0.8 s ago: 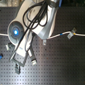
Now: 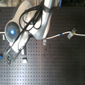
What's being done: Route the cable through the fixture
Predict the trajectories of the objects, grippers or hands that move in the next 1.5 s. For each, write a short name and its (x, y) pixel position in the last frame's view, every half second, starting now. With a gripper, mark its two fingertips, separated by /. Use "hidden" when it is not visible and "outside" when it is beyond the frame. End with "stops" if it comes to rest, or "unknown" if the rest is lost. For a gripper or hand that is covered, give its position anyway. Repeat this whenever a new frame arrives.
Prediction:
white cable with colored bands: (42, 36) (42, 34) (41, 33) (40, 33)
robot's right gripper: (28, 37)/(28, 36) (24, 33)/(25, 32) (23, 31)/(24, 30) (21, 29)/(21, 28)

